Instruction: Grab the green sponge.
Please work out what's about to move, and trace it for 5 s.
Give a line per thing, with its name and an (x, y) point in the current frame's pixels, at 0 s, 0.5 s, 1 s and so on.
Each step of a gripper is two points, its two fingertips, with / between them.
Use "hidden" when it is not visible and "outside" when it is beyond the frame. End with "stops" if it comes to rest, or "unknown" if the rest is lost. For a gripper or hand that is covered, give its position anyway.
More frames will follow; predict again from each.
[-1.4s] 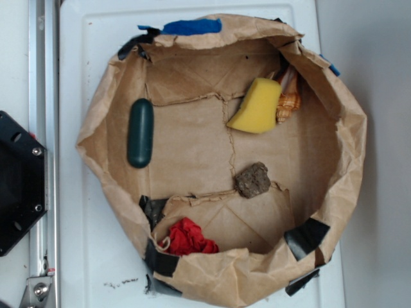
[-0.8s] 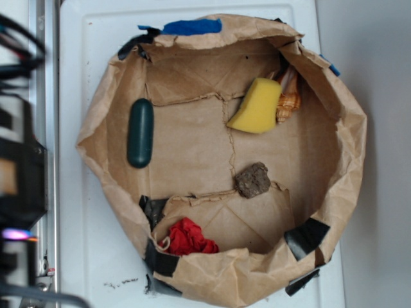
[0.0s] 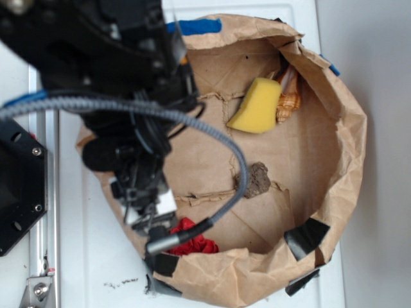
yellow sponge: (258, 107) (258, 107) (258, 107) (258, 107) (258, 107) hidden hidden (261, 113) (260, 113) (263, 116) (266, 119)
black robot gripper: (155, 202)/(132, 116) (179, 190)/(149, 109) (180, 182)/(149, 109) (205, 180)/(177, 119) (256, 146)/(231, 93) (272, 150)/(239, 98) (276, 155)/(242, 104) (271, 148)/(238, 99) (268, 140)/(234, 95) (282, 134)/(243, 92) (279, 132)/(247, 99)

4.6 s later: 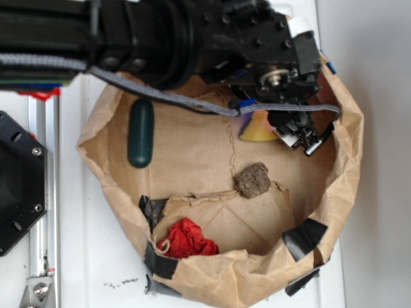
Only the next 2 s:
yellow sponge: (263, 116) (254, 127) (195, 164) (183, 167) (176, 168)
black robot gripper: (285, 133)/(245, 92) (267, 139)/(238, 106) (207, 176)/(191, 140) (195, 186)/(185, 143) (187, 191)/(181, 144)

